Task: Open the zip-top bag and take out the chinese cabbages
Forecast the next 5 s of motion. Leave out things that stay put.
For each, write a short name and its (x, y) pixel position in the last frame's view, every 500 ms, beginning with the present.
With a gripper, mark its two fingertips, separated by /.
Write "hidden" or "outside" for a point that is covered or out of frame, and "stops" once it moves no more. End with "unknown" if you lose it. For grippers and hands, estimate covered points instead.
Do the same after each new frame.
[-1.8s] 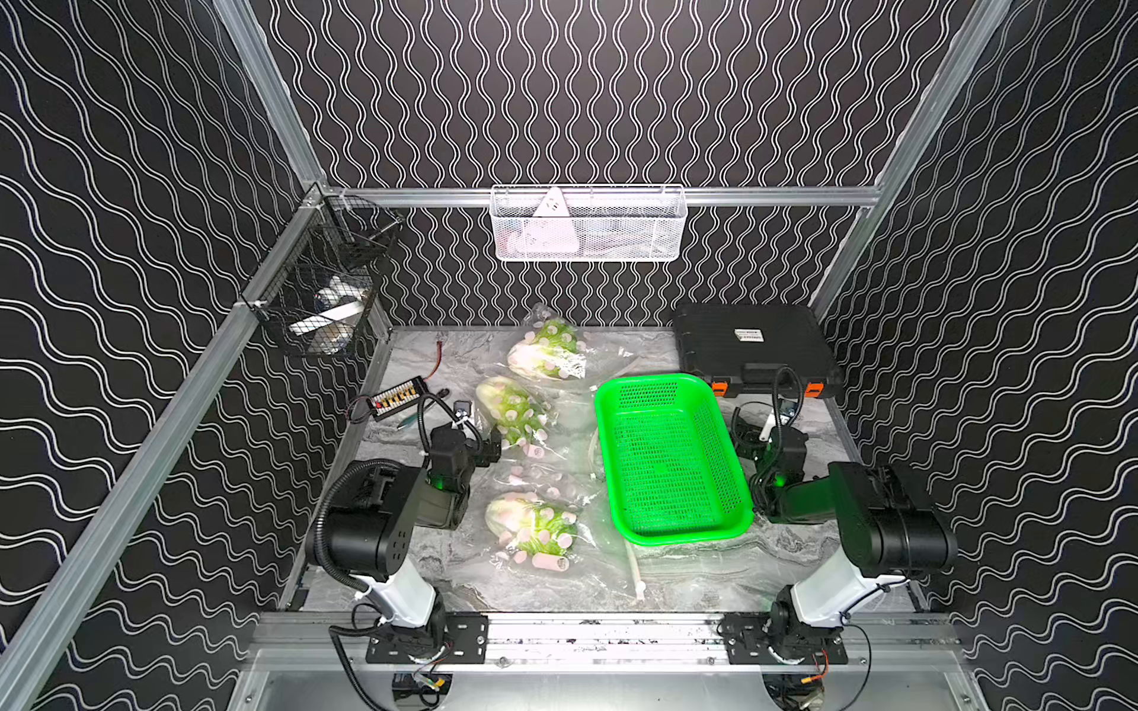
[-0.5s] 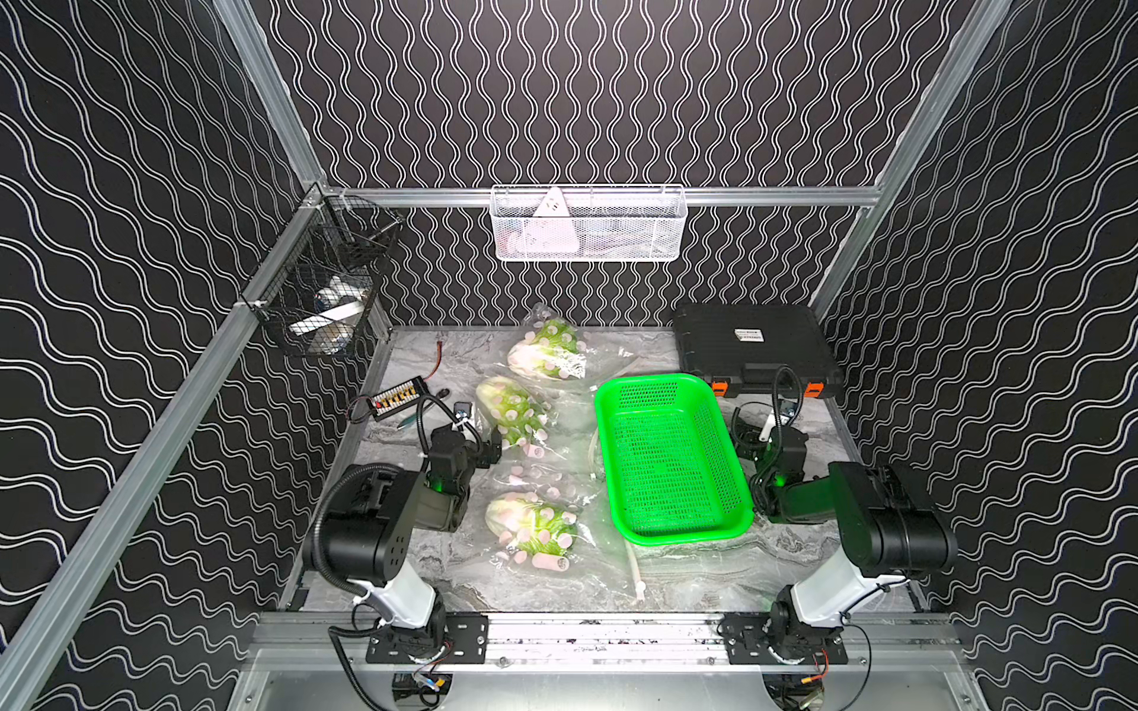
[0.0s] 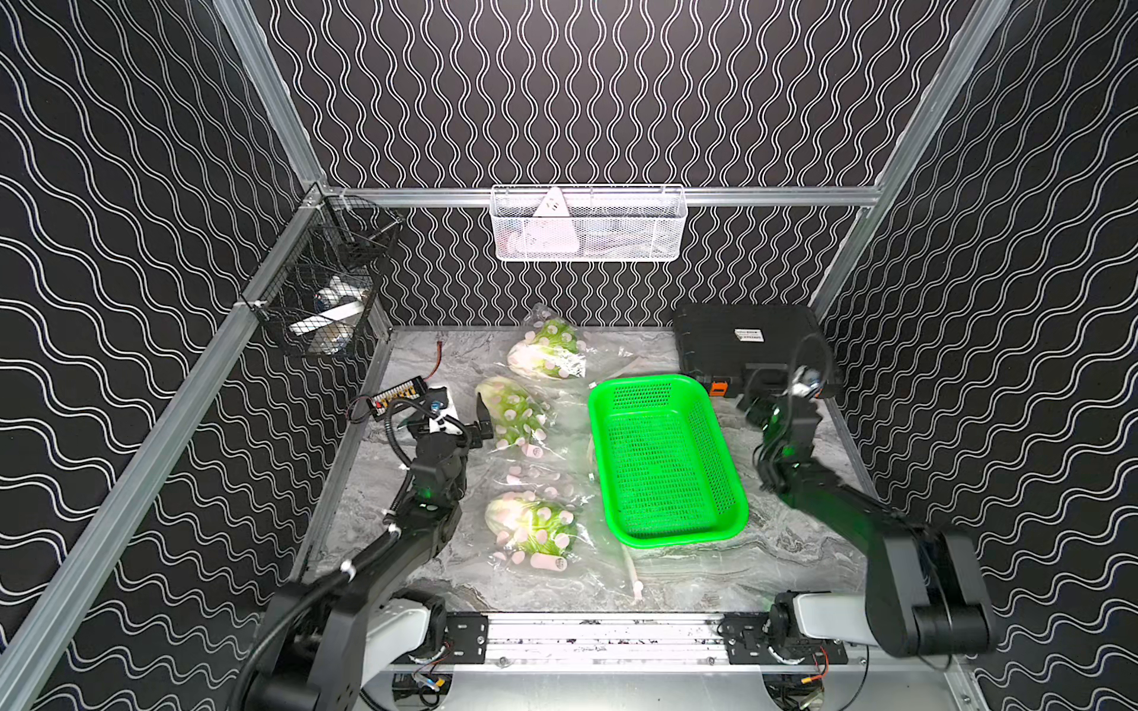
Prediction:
clear zip-top bag with pink dots: (560, 537) (560, 537) (560, 537) (560, 537) (558, 532) (554, 520) (538, 522) (525, 525) stops
chinese cabbage: (530, 524) (530, 524) (530, 523) (530, 523) (530, 517) (529, 501) (505, 505) (491, 511) stops
robot's left gripper: (431, 400)/(479, 395) (490, 402)/(537, 401) (533, 561)/(582, 563) (550, 598)/(589, 588) (579, 584)/(600, 568) (590, 551)/(591, 550) (524, 491)/(524, 491) (526, 476)/(526, 476) (532, 481)/(533, 481) stops
robot's right gripper: (759, 382)/(801, 403) (710, 378)/(742, 394) (698, 411)/(729, 422) (707, 429)/(741, 439) (700, 439)/(736, 448) (690, 447)/(728, 451) (642, 488)/(669, 460) (578, 514)/(592, 469) (564, 496)/(574, 463) (563, 515)/(570, 482) (554, 507)/(560, 489)

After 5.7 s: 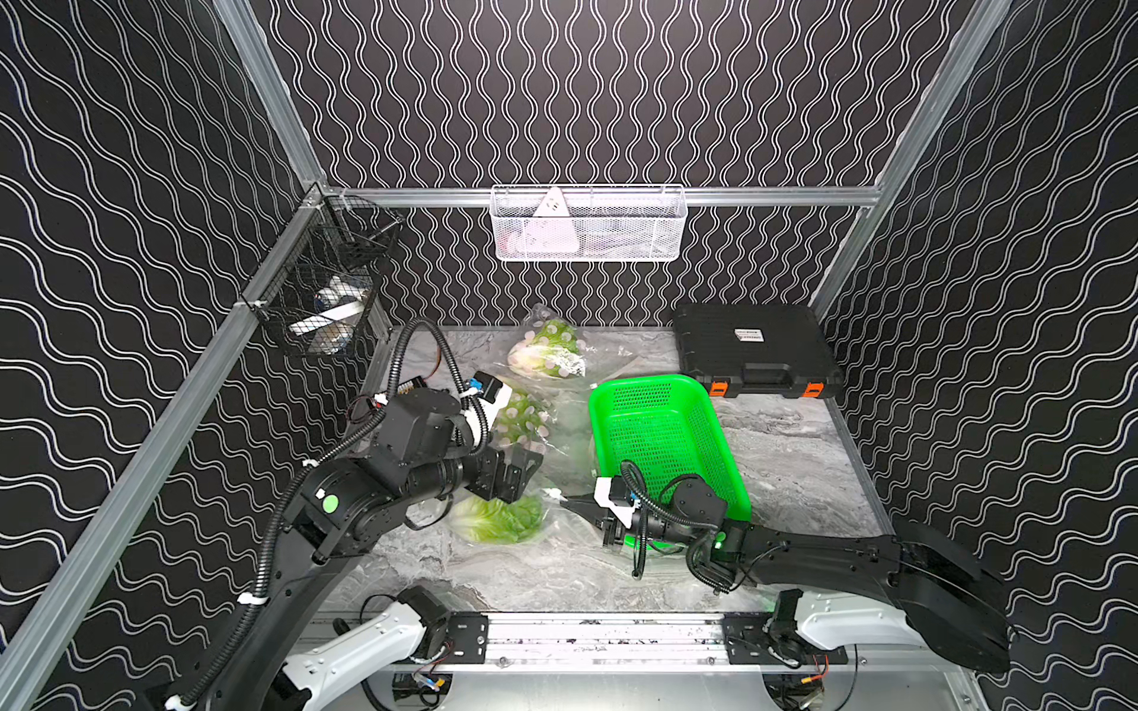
robot's left gripper: (495, 437)/(541, 460) (516, 473)/(524, 507) (543, 490)/(544, 512) (550, 499)/(551, 509) (553, 506)/(553, 507) (549, 506)/(549, 506) (548, 508)/(548, 509) (546, 508)/(546, 509) (545, 507)/(545, 508) (537, 498)/(537, 499) (524, 499)/(524, 499)

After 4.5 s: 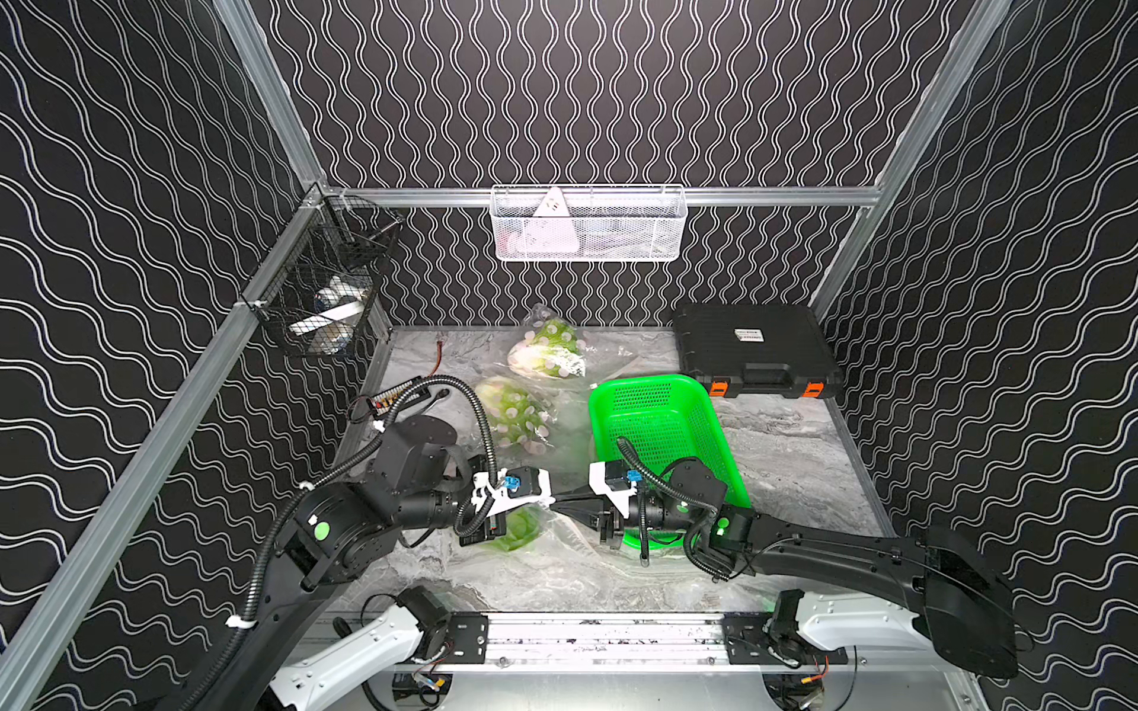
robot's right gripper: (552, 503)/(552, 498) (562, 517)/(563, 513) (576, 533)/(576, 528) (589, 543)/(590, 539) (597, 546)/(598, 542) (599, 558)/(605, 533) (577, 513)/(583, 498) (570, 521)/(571, 517) (556, 524)/(558, 517) (559, 534)/(559, 533) (567, 506)/(568, 505)

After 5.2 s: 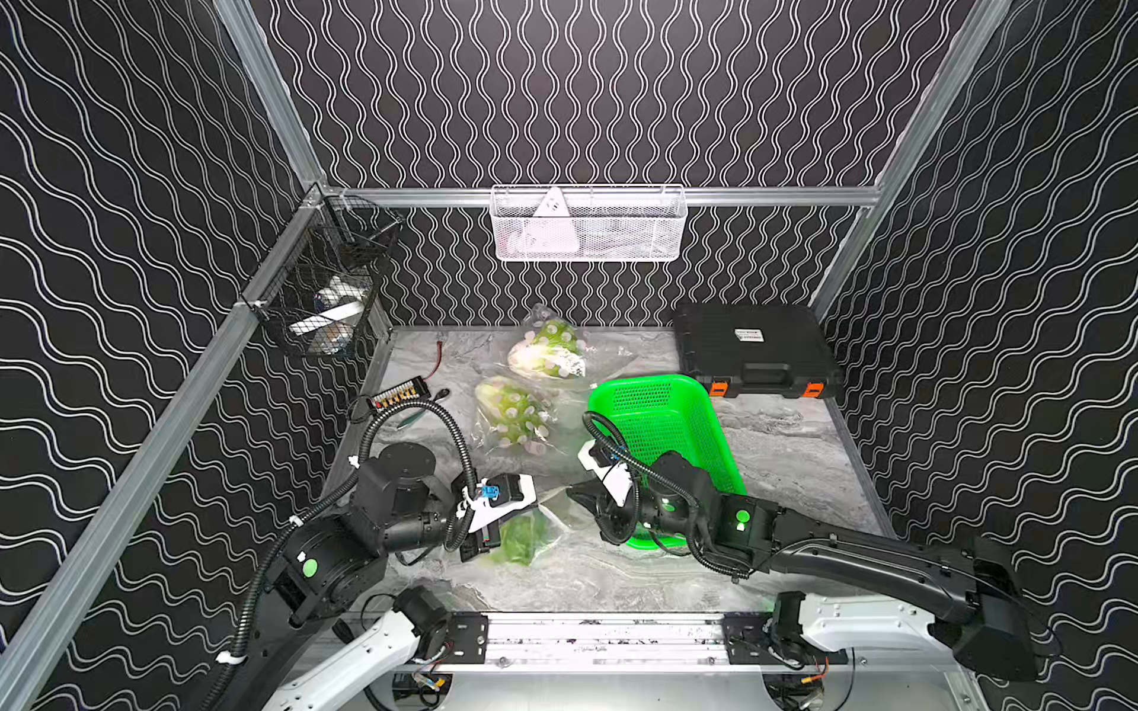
clear zip-top bag with pink dots: (519, 533) (517, 528) (517, 526) (517, 528) (514, 530) (509, 533) (504, 535) (500, 533) (495, 525) stops
chinese cabbage: (509, 533) (503, 531) (503, 532) (503, 533) (498, 535) (491, 537) stops
robot's left gripper: (537, 505)/(537, 506) (542, 508)/(542, 509) (547, 508)/(547, 509) (548, 514)/(549, 514) (544, 522)/(544, 522) (513, 468)/(546, 513) (467, 446)/(519, 457) (441, 509)/(478, 482) (467, 507)/(487, 486) (466, 498)/(486, 475) (455, 498)/(482, 470)
robot's right gripper: (569, 490)/(569, 489) (582, 479)/(598, 463) (590, 499)/(592, 496) (580, 505)/(584, 500) (564, 518)/(576, 500) (552, 524)/(565, 506) (545, 526)/(554, 501) (542, 537)/(544, 506) (530, 521)/(537, 495) (539, 488)/(546, 475) (540, 484)/(544, 475)

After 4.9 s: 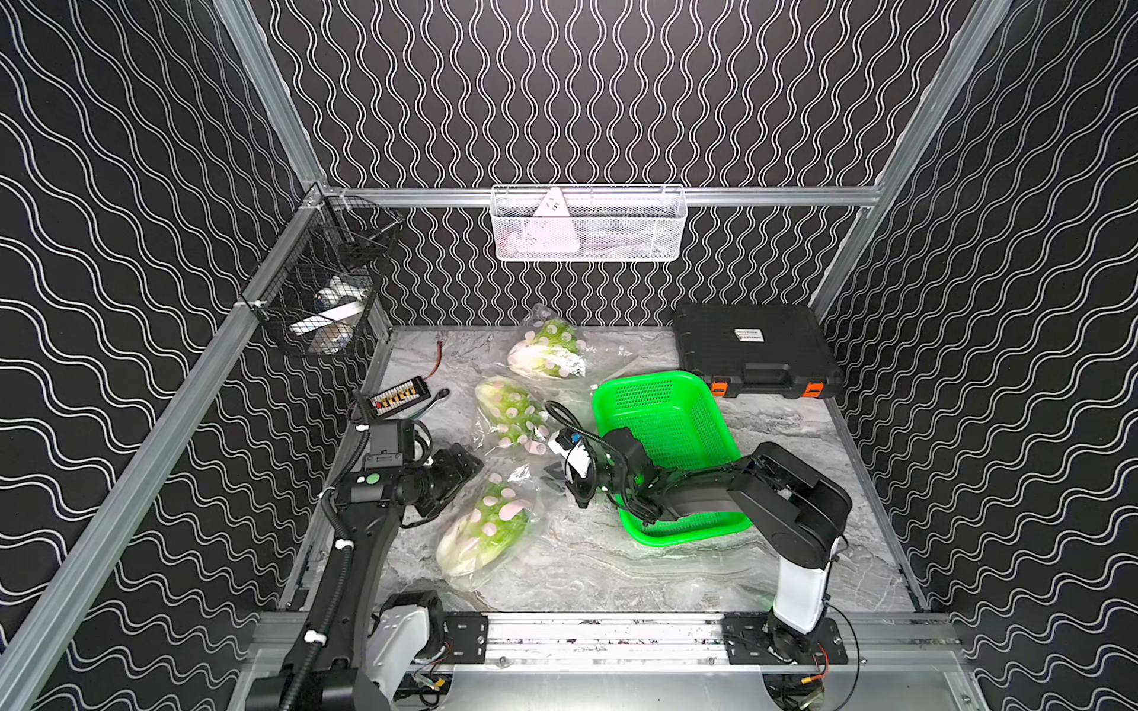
clear zip-top bag with pink dots: (494, 521) (501, 528) (501, 528) (498, 549) (493, 561) (493, 564) (492, 566) (486, 568) (509, 513) (527, 479) (529, 475)
chinese cabbage: (484, 530) (489, 542) (489, 542) (482, 555) (478, 561) (477, 563) (476, 564) (473, 565) (504, 508) (523, 472) (523, 469)
robot's left gripper: (455, 493)/(482, 465) (463, 530)/(485, 499) (464, 526)/(485, 497) (466, 522)/(485, 495) (468, 521)/(486, 495) (468, 521)/(486, 496) (467, 521)/(486, 496) (469, 522)/(488, 497) (465, 497)/(495, 463) (482, 522)/(506, 485) (496, 475)/(497, 474)
robot's right gripper: (541, 481)/(545, 472) (536, 498)/(540, 485) (530, 493)/(534, 481) (532, 529)/(532, 506) (524, 558)/(523, 532) (520, 552)/(525, 523) (525, 567)/(531, 543) (510, 566)/(515, 549) (545, 485)/(546, 485) (548, 485)/(551, 482) (552, 495)/(568, 481)

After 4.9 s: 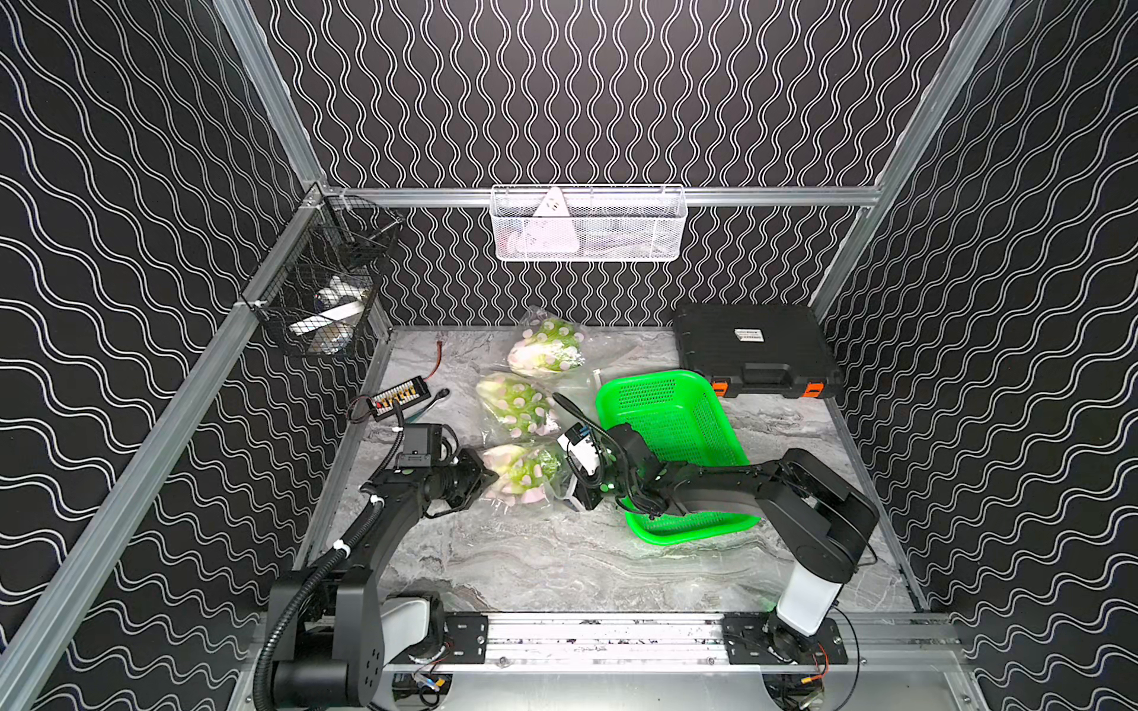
chinese cabbage: (523, 469) (525, 471) (529, 472) (528, 471) (528, 474) (526, 471) (529, 470) (538, 472) (550, 471) (581, 448) (630, 396)
robot's left gripper: (497, 476)/(497, 476) (504, 490)/(504, 489) (505, 486)/(505, 485) (503, 487)/(503, 487) (503, 491)/(503, 491) (503, 493)/(504, 493) (503, 490)/(503, 490) (481, 472)/(481, 472) (455, 471)/(455, 471) (450, 481)/(450, 481) (448, 487)/(448, 487)
robot's right gripper: (548, 494)/(563, 481) (553, 461)/(571, 445) (556, 481)/(571, 468) (544, 484)/(558, 476) (548, 496)/(555, 491) (545, 490)/(550, 486) (537, 482)/(537, 482) (552, 474)/(553, 473) (576, 477)/(577, 477) (602, 456)/(602, 455) (631, 412)/(632, 411)

